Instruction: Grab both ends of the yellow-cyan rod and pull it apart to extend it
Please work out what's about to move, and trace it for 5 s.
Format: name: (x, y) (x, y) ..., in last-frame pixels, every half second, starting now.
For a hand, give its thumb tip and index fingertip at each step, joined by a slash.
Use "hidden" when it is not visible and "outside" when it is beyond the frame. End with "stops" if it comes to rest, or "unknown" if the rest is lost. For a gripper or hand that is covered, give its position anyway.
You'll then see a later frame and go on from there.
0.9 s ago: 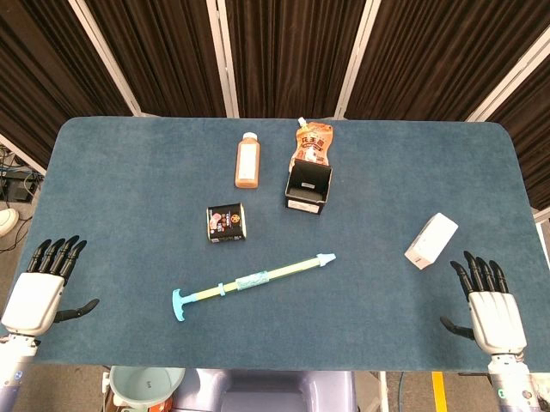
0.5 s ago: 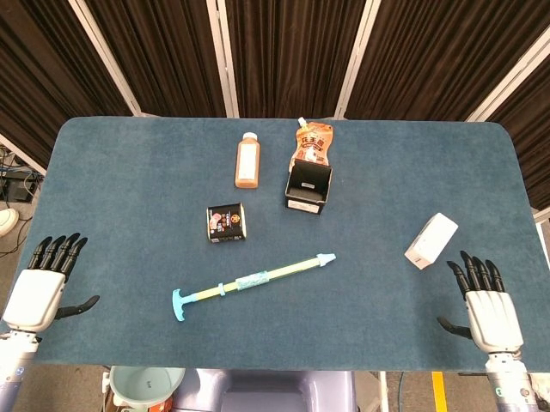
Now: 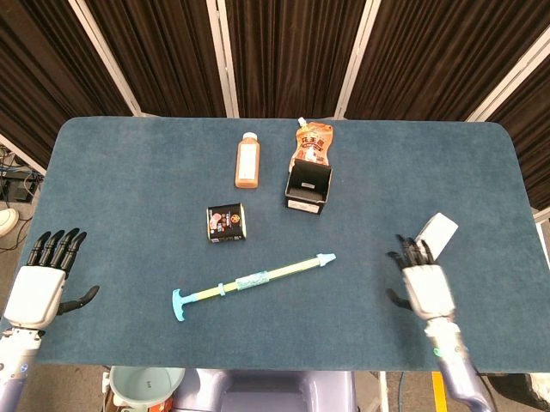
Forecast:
yellow-cyan telescopic rod: (252, 281) (252, 281) (252, 281) (253, 281) (254, 274) (257, 275) (254, 275) (253, 275) (253, 275) (256, 272) (260, 268)
left robot hand: (98, 288)/(85, 233) (100, 289)/(88, 234) (100, 288)/(89, 233) (101, 285)/(90, 231) (103, 285)/(93, 230) (134, 284)/(128, 254) (167, 278)/(162, 250) (193, 281)/(186, 257) (201, 284)/(195, 262) (201, 282)/(197, 267) (194, 279)/(189, 268)
right robot hand: (388, 290)/(388, 253) (345, 285)/(343, 257) (324, 280)/(320, 252) (314, 277)/(311, 252) (314, 275)/(314, 251) (316, 276)/(317, 252) (316, 277)/(314, 253) (316, 278)/(315, 255) (317, 278)/(316, 256) (320, 275)/(321, 256) (327, 270)/(330, 254)

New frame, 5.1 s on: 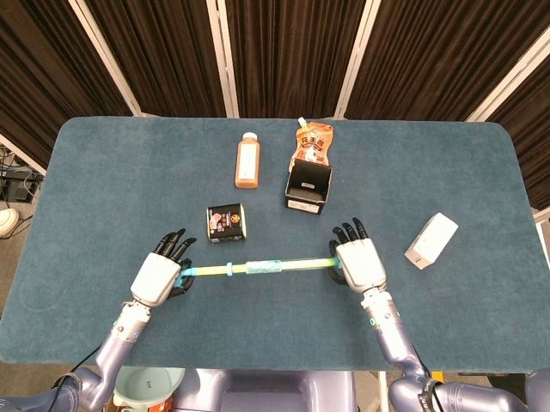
yellow-cyan telescopic rod: (260, 268) (260, 264) (260, 263) (260, 263) (262, 263) (267, 264) (270, 262) (270, 261) (271, 263) (274, 266) (274, 266)
left robot hand: (192, 278)/(187, 268) (181, 278)/(175, 268) (171, 280)/(164, 270) (160, 283)/(152, 274) (158, 288)/(150, 277) (160, 292)/(151, 282) (161, 293)/(152, 283) (163, 290)/(154, 277) (160, 290)/(154, 261) (144, 287)/(136, 237) (125, 282)/(109, 226)
right robot hand: (329, 270)/(332, 253) (341, 263)/(345, 247) (351, 258)/(356, 243) (363, 252)/(368, 238) (370, 249)/(375, 234) (378, 243)/(382, 228) (384, 240)/(388, 225) (385, 245)/(388, 230) (377, 261)/(376, 230) (382, 276)/(380, 220) (401, 282)/(405, 221)

